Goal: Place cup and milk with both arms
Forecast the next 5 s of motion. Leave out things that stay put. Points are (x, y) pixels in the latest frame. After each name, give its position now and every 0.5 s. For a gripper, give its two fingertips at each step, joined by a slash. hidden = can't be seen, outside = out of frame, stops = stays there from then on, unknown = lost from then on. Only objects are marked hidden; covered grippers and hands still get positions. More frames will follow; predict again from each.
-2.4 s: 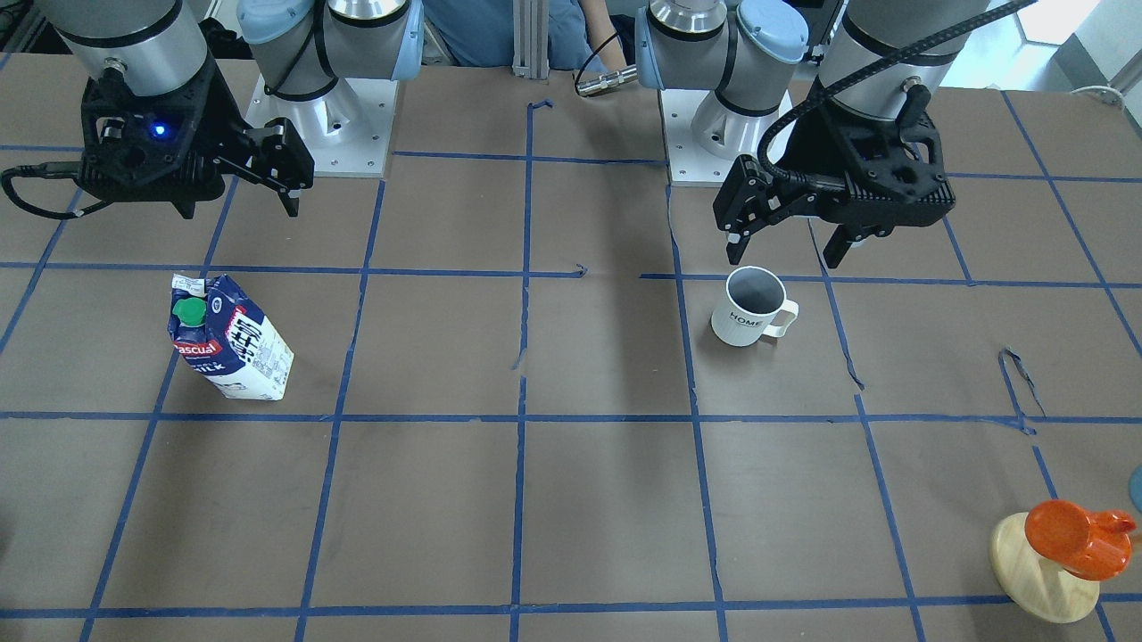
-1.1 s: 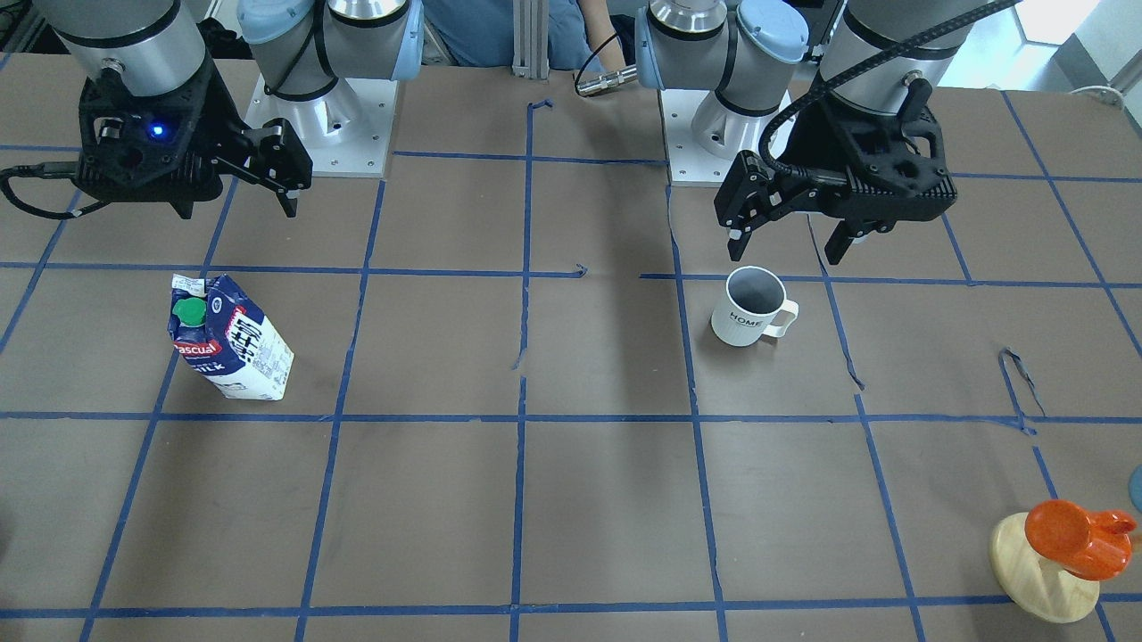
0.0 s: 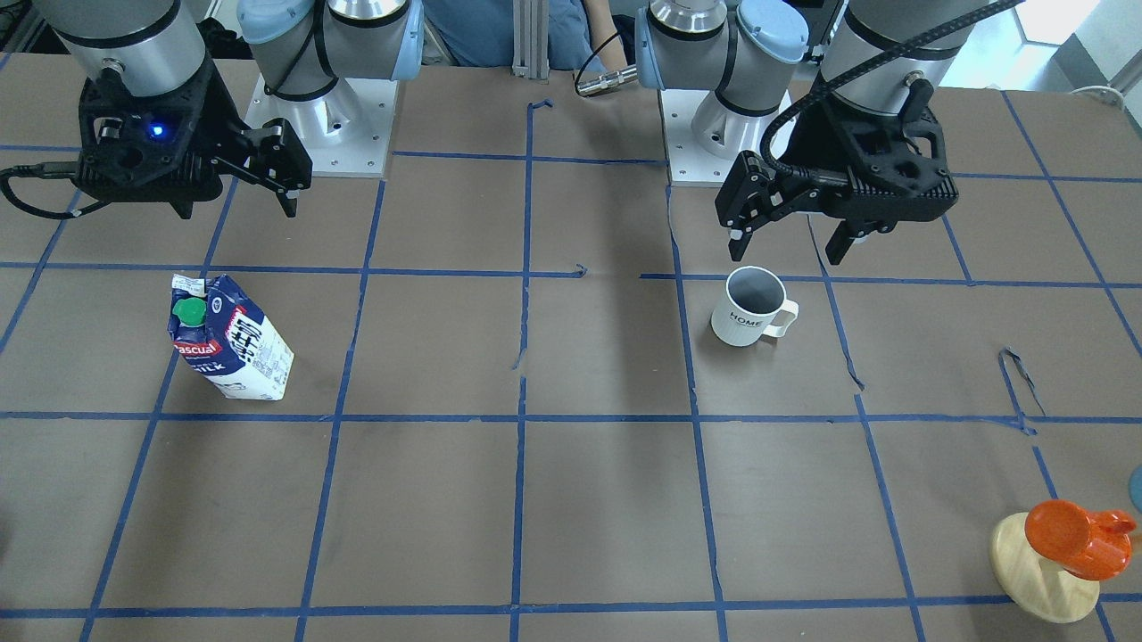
white mug: (751, 307) (751, 307) (751, 307) (751, 307) (747, 305) (740, 303) (720, 306) (668, 323) (616, 341) (576, 337) (536, 334)
robot's left gripper: (828, 256)/(740, 255) (827, 255)/(740, 253) (804, 248)/(723, 246) (765, 255)/(697, 252) (749, 269)/(692, 268) (728, 282)/(705, 281) (721, 289)/(719, 289) (692, 308)/(689, 309) (605, 324)/(603, 325) (529, 321)/(526, 323) (509, 325)/(507, 327)
robot's right gripper: (289, 209)/(194, 210) (289, 210)/(194, 211) (285, 211)/(190, 212) (281, 213)/(186, 214) (247, 243)/(158, 239) (254, 274)/(171, 271) (253, 284)/(173, 285) (242, 291)/(161, 294) (243, 296)/(163, 300) (243, 301)/(169, 304) (229, 308)/(189, 310)

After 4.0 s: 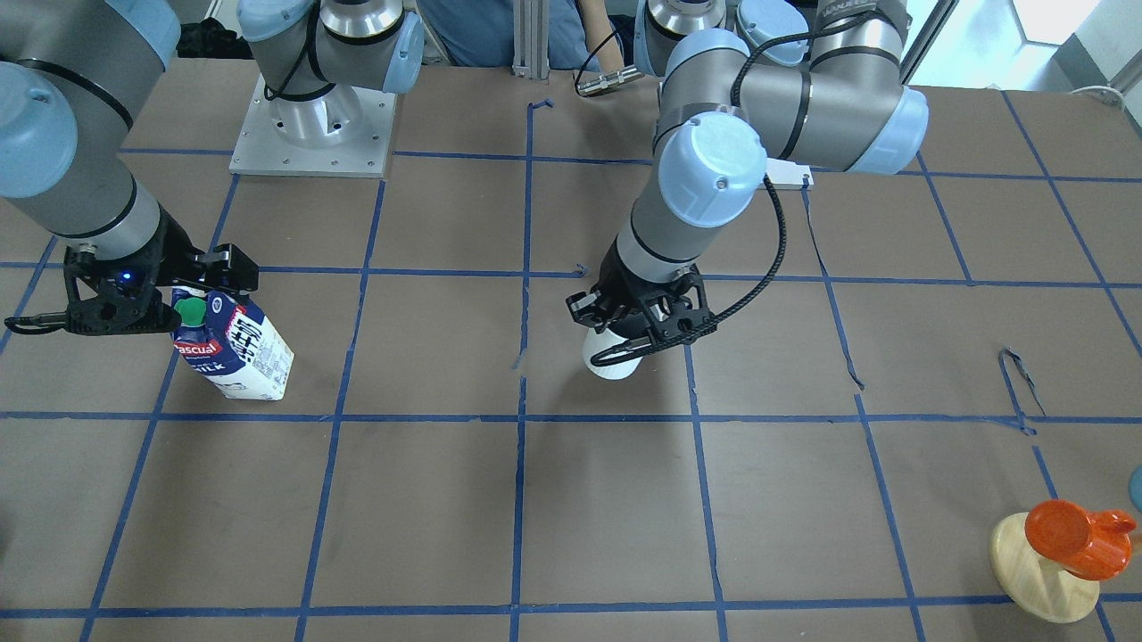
white mug: (616, 341) (576, 337) (536, 334) (522, 335) stops
blue and white milk carton: (230, 339) (231, 341) (232, 344) (240, 349) (252, 355) (288, 356) (356, 350) (424, 343) (453, 341) stops
robot's left gripper: (605, 324)/(603, 325) (529, 321)/(526, 323) (509, 325)/(507, 327) (520, 331)/(501, 339) (590, 326)/(522, 352) (737, 287)/(657, 294) (819, 252)/(735, 249) (823, 234)/(740, 231) stops
robot's right gripper: (243, 296)/(163, 300) (243, 301)/(169, 304) (229, 308)/(189, 310) (214, 314)/(181, 315) (227, 317)/(193, 318) (333, 323)/(300, 323) (401, 316)/(370, 316) (440, 305)/(409, 307) (460, 304)/(430, 305) (472, 302)/(416, 304) (452, 295)/(373, 296)

